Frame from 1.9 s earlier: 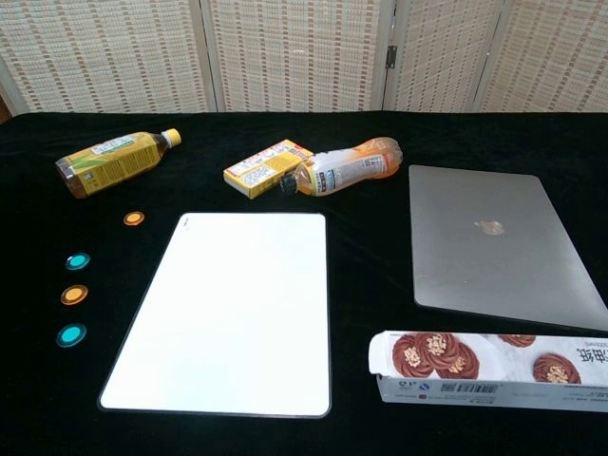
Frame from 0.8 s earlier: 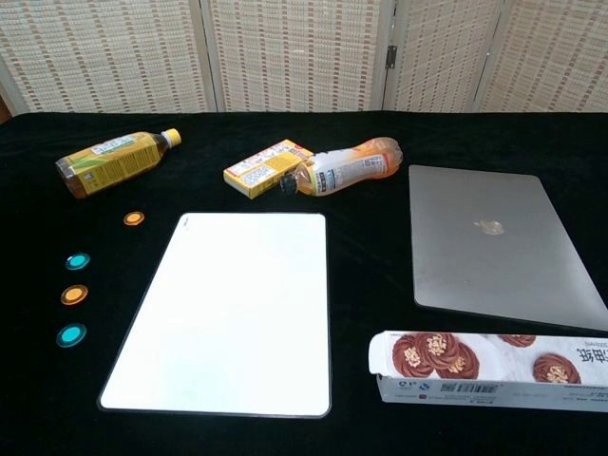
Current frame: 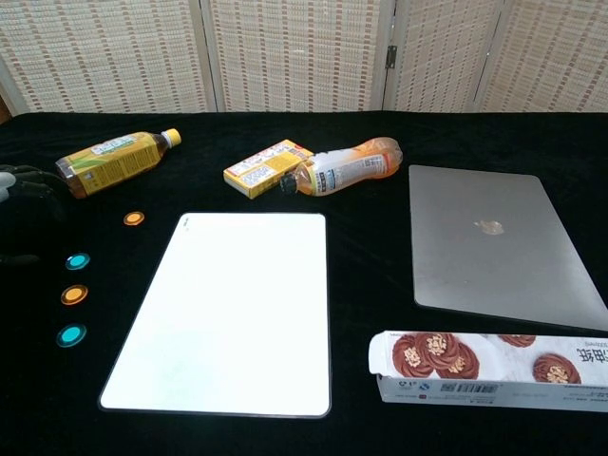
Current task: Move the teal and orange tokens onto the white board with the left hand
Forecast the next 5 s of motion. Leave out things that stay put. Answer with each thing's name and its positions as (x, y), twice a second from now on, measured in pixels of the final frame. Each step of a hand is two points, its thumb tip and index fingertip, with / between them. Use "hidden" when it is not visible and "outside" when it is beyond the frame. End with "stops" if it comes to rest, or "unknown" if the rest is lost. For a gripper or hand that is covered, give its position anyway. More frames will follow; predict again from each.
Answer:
teal round token: (78, 261) (78, 261) (78, 261) (78, 261) (81, 256) (135, 245) (189, 249) (197, 262) stops
left robot hand: (36, 258)/(61, 220) (71, 267)/(91, 237) (72, 274)/(89, 251) (74, 272)/(88, 252) (77, 267)/(92, 247) (130, 256)/(147, 237) (180, 258)/(200, 237) (160, 264)/(187, 233) (96, 282)/(120, 258) (67, 341)/(98, 311) (58, 350)/(89, 321)

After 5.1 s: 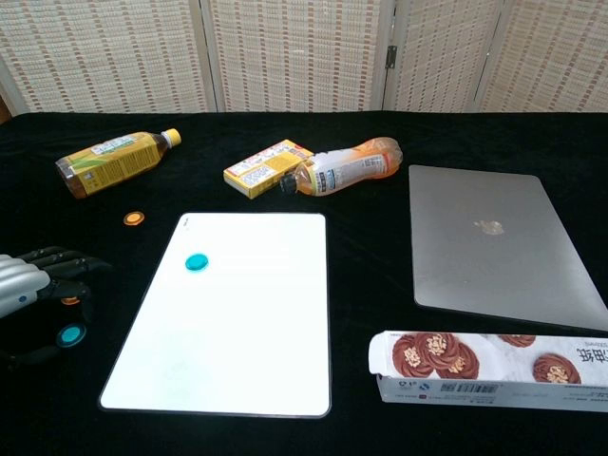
teal round token: (71, 335) (70, 336) (86, 301) (148, 263) (215, 252) (240, 259) (244, 266) stops
left robot hand: (57, 350)/(87, 320) (56, 349)/(82, 325) (72, 314)/(96, 291) (135, 275)/(158, 253) (204, 261)/(224, 243) (229, 268)/(248, 250) (229, 257)/(256, 226) (173, 212)/(195, 183) (128, 222)/(147, 201) (129, 228)/(146, 209) (128, 227)/(142, 211)

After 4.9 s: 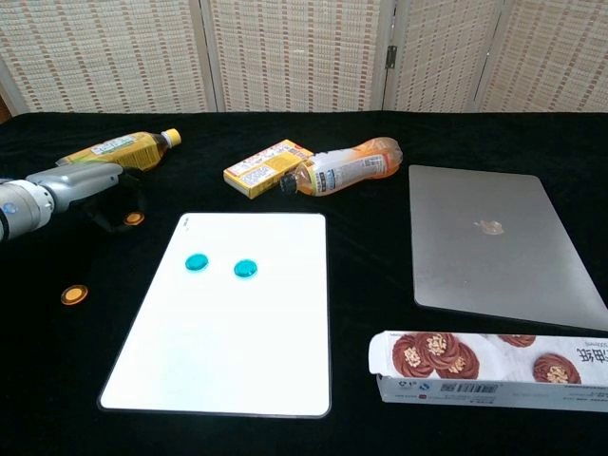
orange round token: (134, 219) (134, 219) (134, 214) (148, 246) (167, 276) (178, 294) (180, 303) stops
left robot hand: (128, 227)/(143, 211) (128, 227)/(142, 211) (127, 223)/(142, 206) (140, 257)/(160, 239) (158, 287)/(181, 269) (167, 307)/(192, 288) (152, 303)/(200, 253) (91, 293)/(120, 266) (69, 305)/(96, 278) (63, 307)/(87, 283) (64, 306)/(85, 283)

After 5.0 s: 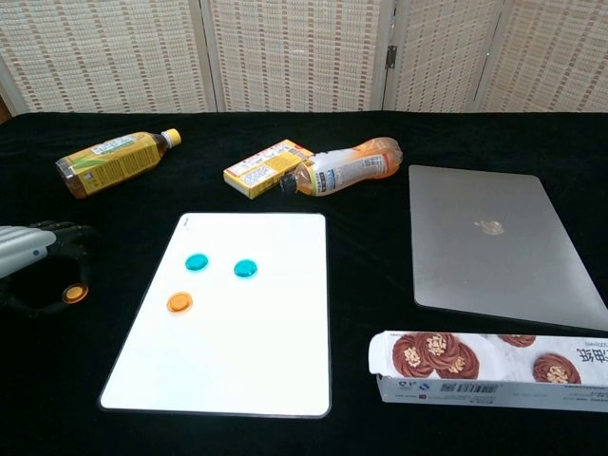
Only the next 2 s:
orange round token: (75, 294) (103, 278) (183, 278) (226, 294) (235, 302)
left robot hand: (64, 306)/(85, 283) (92, 290)/(114, 269) (172, 291)/(196, 270) (215, 306)/(239, 286) (224, 314)/(247, 294)

